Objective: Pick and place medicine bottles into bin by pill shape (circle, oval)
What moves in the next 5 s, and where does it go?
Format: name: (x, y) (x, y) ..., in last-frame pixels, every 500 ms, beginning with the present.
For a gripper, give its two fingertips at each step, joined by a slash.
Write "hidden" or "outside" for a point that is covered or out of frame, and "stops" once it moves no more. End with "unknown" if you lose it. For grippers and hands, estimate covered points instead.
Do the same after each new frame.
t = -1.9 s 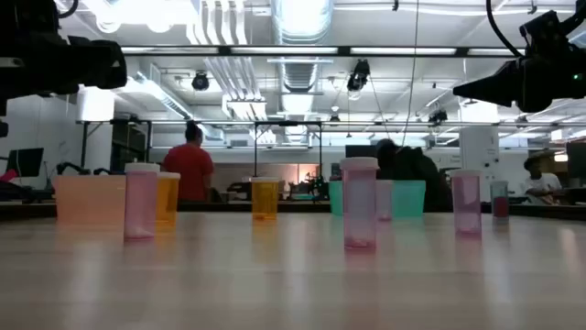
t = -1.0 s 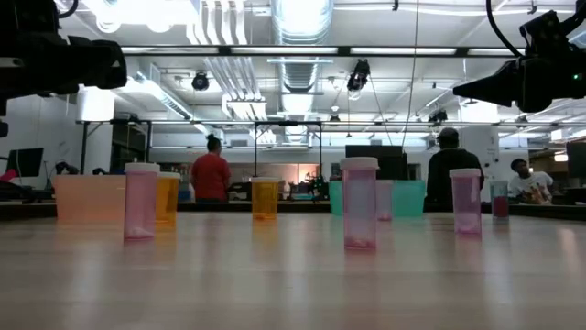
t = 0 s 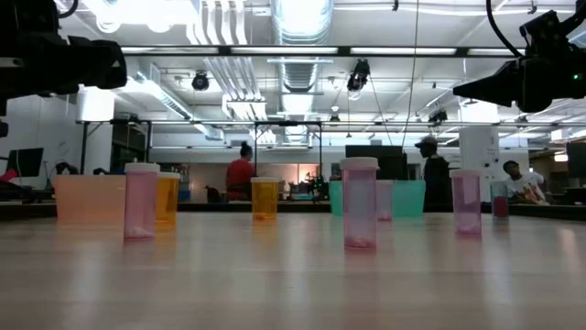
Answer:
robot's left gripper: (118, 71)/(117, 71) (118, 71)/(117, 71) (118, 71)/(117, 71) (118, 71)/(117, 71) (120, 30)/(119, 30) (117, 7)/(117, 7) outside outside outside (239, 4)/(239, 4) (289, 48)/(289, 47)
robot's right gripper: (451, 108)/(451, 108) (451, 108)/(451, 108) (451, 108)/(451, 108) (451, 108)/(451, 108) (451, 107)/(451, 107) (450, 104)/(450, 104) (449, 71)/(449, 71) (454, 32)/(454, 32) (453, 19)/(453, 19) stops

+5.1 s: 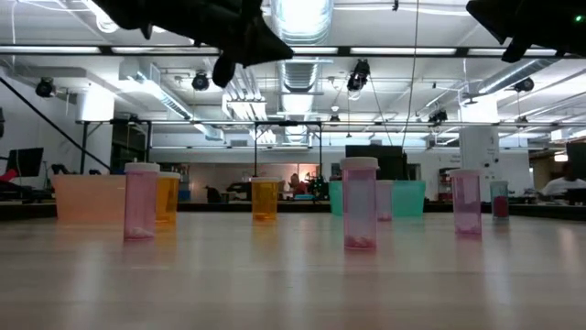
robot's left gripper: (293, 60)/(293, 59) (292, 110)/(292, 110) (282, 127)/(283, 126) (271, 134)/(278, 134) (263, 135)/(272, 140) (255, 146)/(264, 153) (257, 151)/(267, 158) (264, 164)/(273, 170) (262, 178)/(272, 185) (264, 186)/(272, 192) (264, 186)/(271, 192)

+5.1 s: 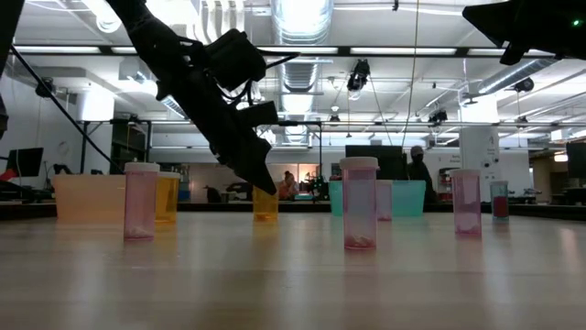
amber pill bottle: (266, 199) (267, 196) (292, 164) (320, 119) (329, 93) (351, 93) (366, 123) (363, 153) (357, 167) (351, 176) (347, 181)
robot's left gripper: (264, 186)/(271, 192) (265, 186)/(271, 191) (290, 157)/(298, 159) (319, 104)/(329, 104) (328, 82)/(339, 78) (342, 85)/(354, 82) (363, 119)/(374, 120) (356, 151)/(367, 153) (350, 164)/(362, 165) (347, 168)/(359, 170) (338, 172)/(350, 175)

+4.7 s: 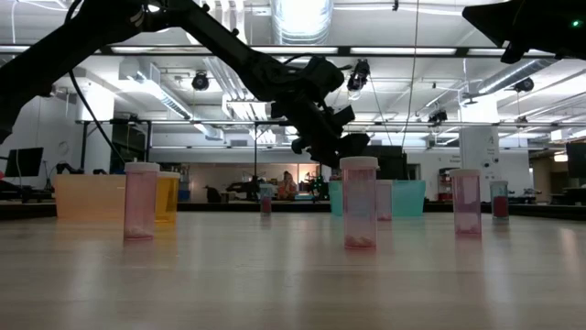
amber pill bottle: (348, 180) (346, 182) (345, 185) (343, 188) (343, 188) (343, 188) (343, 188) (343, 188) (346, 196) stops
robot's left gripper: (341, 170)/(353, 173) (336, 174)/(349, 177) (336, 174)/(349, 177) (336, 174)/(349, 177) (336, 174)/(349, 177) (336, 174)/(349, 176) (337, 174)/(350, 177) (337, 174)/(350, 176) (333, 176)/(349, 180) (334, 161)/(350, 164) (346, 120)/(362, 121)

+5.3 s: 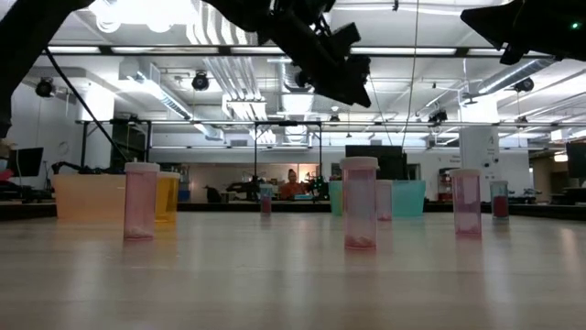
robot's left gripper: (350, 102)/(364, 103) (325, 105)/(337, 106) (283, 84)/(294, 82) (256, 80)/(265, 78) (242, 88)/(252, 87) (238, 95)/(248, 96) (227, 104)/(237, 110) (223, 99)/(235, 105) stops
robot's right gripper: (447, 33)/(447, 33) (445, 36)/(445, 36) (442, 43)/(442, 43) (435, 60)/(435, 60) (425, 62)/(425, 62) (398, 81)/(398, 81) (379, 89)/(379, 89) (353, 95)/(353, 95) (393, 131)/(393, 131) (400, 147)/(402, 148) (390, 156)/(402, 157)

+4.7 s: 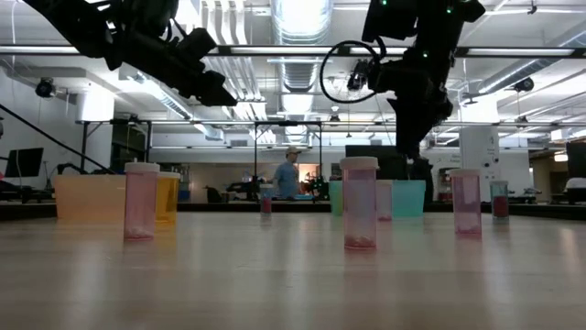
robot's right gripper: (401, 154)/(407, 155) (377, 162)/(392, 165) (378, 170)/(397, 172) (377, 170)/(395, 171) (371, 169)/(389, 171) (370, 175)/(388, 178) (368, 175)/(386, 179) (368, 176)/(386, 179) (374, 184)/(392, 186) (376, 191)/(394, 194) (380, 192)/(392, 195)

